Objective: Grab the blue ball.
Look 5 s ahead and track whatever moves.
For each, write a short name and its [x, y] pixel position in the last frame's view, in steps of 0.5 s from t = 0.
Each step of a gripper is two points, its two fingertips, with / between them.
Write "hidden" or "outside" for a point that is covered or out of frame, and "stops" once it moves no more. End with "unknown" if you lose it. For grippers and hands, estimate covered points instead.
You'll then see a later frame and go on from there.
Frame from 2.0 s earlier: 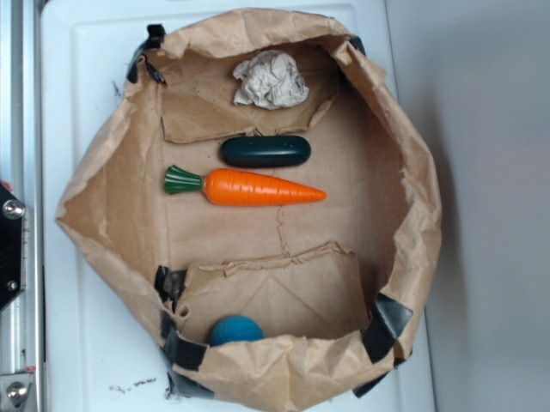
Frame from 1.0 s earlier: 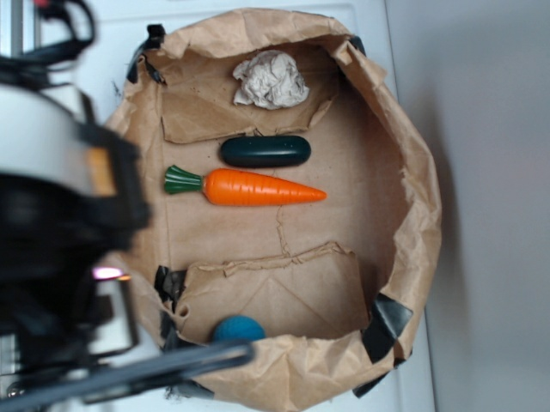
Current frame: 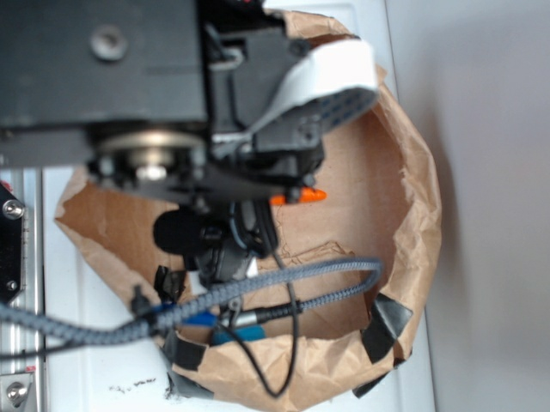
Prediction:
black robot gripper: [202, 167]/[284, 167] [240, 157]/[317, 146] [301, 146]/[378, 146] [286, 139]/[361, 154] [271, 133]/[344, 163] [238, 142]/[307, 177] [228, 167]/[297, 206] [224, 204]/[294, 232] [232, 226]/[304, 240] [236, 235]/[309, 241] [232, 256]/[306, 254]

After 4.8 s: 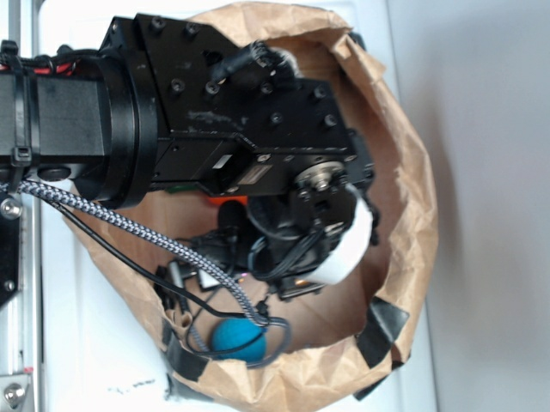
blue ball: [239, 344] [238, 344] [235, 347] [230, 352] [235, 353] [242, 353] [250, 354] [241, 352] [245, 339] [251, 325] [253, 324]
black robot gripper: [236, 245]/[309, 245] [226, 273]/[301, 269] [215, 303]/[292, 297] [208, 328]/[285, 324] [215, 330]/[292, 320] [218, 330]/[296, 320] [225, 332]/[301, 324] [228, 328]/[304, 320] [221, 325]/[296, 318] [215, 323]/[290, 316] [217, 321]/[291, 315]

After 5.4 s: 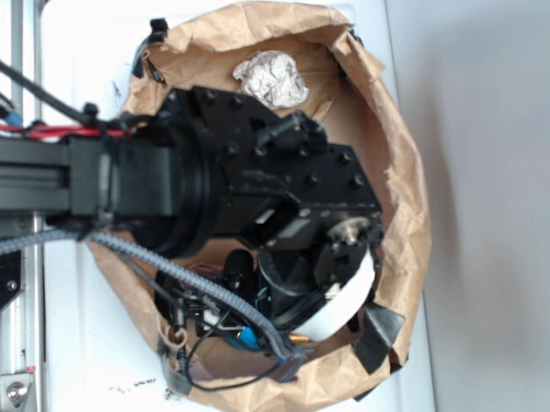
blue ball: [254, 324] [248, 326] [244, 326] [255, 323] [273, 319] [286, 317] [284, 317] [286, 319] [287, 319] hidden hidden
black robot gripper: [219, 319]/[292, 313] [213, 321]/[287, 316] [209, 322]/[284, 318] [218, 318]/[292, 315] [236, 308]/[309, 315] [252, 296]/[324, 319] [250, 298]/[322, 322] [253, 302]/[322, 328] [256, 306]/[321, 333] [259, 308]/[317, 334] [263, 310]/[312, 333]

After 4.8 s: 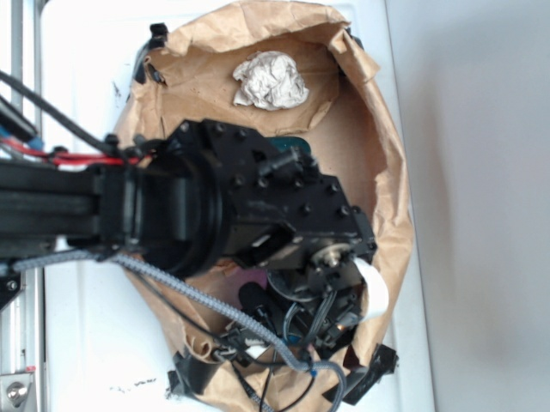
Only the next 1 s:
black robot gripper: [260, 309]/[315, 335] [265, 300]/[315, 323] [274, 267]/[326, 292]

